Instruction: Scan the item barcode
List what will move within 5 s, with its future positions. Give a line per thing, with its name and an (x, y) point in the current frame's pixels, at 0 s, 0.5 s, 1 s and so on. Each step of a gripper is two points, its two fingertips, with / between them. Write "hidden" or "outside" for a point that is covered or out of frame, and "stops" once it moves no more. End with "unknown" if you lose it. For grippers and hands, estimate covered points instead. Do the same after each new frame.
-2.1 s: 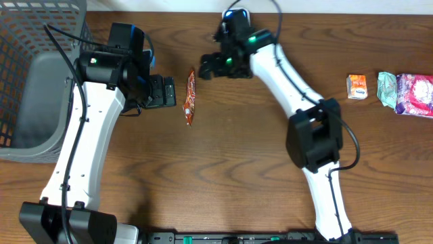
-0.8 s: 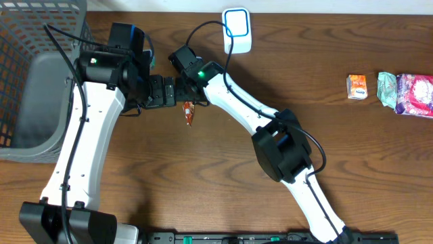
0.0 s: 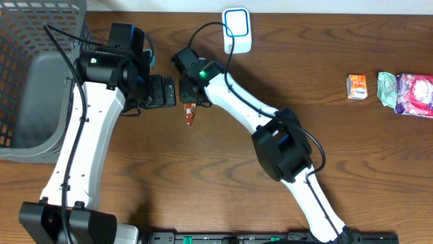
red-orange candy bar: (190, 97) (194, 98) (216, 91) (240, 84) (252, 85) (251, 95) (251, 96) (251, 96) (251, 94) (248, 91) (246, 92)
robot's right gripper: (187, 96)/(198, 96) (195, 98)/(195, 98) (232, 88)/(232, 88) (252, 92)/(252, 92) (242, 94)/(252, 91) (230, 82)/(260, 79) (250, 92)/(266, 91) (256, 91)/(256, 91) (254, 93)/(254, 93) (247, 89)/(247, 89) (253, 85)/(253, 85)

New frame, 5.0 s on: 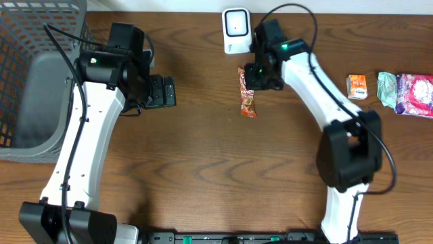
red-orange candy bar: (246, 92) (246, 93) (243, 94) (243, 94) (243, 94) (242, 94) (241, 93) (241, 91) (233, 65) (232, 24) (234, 20)
robot's right gripper: (252, 85)/(252, 85) (244, 107)/(244, 107) (242, 112)/(242, 112) (228, 86)/(242, 84) (233, 86)/(252, 81) (232, 93)/(250, 85) (238, 95)/(240, 94) (239, 94)/(239, 94) (232, 66)/(232, 66) (232, 19)/(232, 19) (237, 17)/(237, 17)

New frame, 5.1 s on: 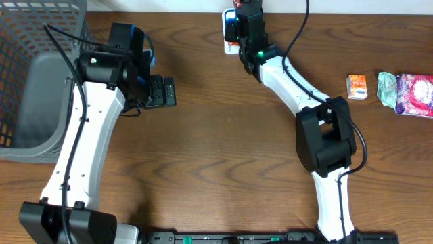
red-orange candy bar: (235, 20) (256, 25) (298, 45) (340, 65) (373, 81) stops
robot's right gripper: (238, 16)/(238, 16) (262, 24)/(262, 24) (336, 44)/(336, 44) (375, 67)/(380, 67) (369, 66)/(388, 67) (365, 49)/(404, 58) (340, 93)/(383, 97) (314, 152)/(352, 150) (309, 158)/(345, 157) stops

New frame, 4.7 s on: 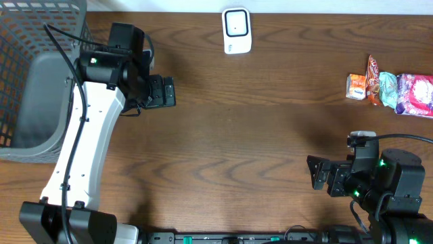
robot's right gripper: (309, 158)/(345, 157) (309, 158)/(345, 157) (309, 158)/(345, 158) (312, 163)/(349, 161) (310, 159)/(348, 150) (295, 156)/(330, 139) (291, 150)/(325, 134) (294, 143)/(329, 132) (300, 142)/(335, 136) (307, 140)/(342, 137) (308, 139)/(343, 138)

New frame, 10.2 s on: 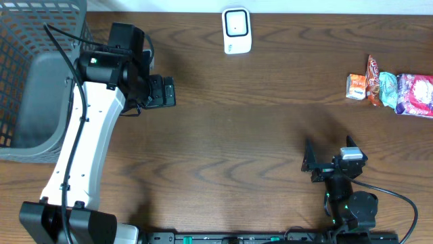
robot's left gripper: (136, 103)/(172, 99) (136, 103)/(172, 99) (136, 103)/(172, 99) (136, 103)/(172, 99) (135, 103)/(171, 99) (133, 118)/(168, 115) (127, 145)/(163, 144) (123, 156)/(159, 156) (122, 154)/(157, 153) (119, 147)/(154, 147) (119, 140)/(154, 141)

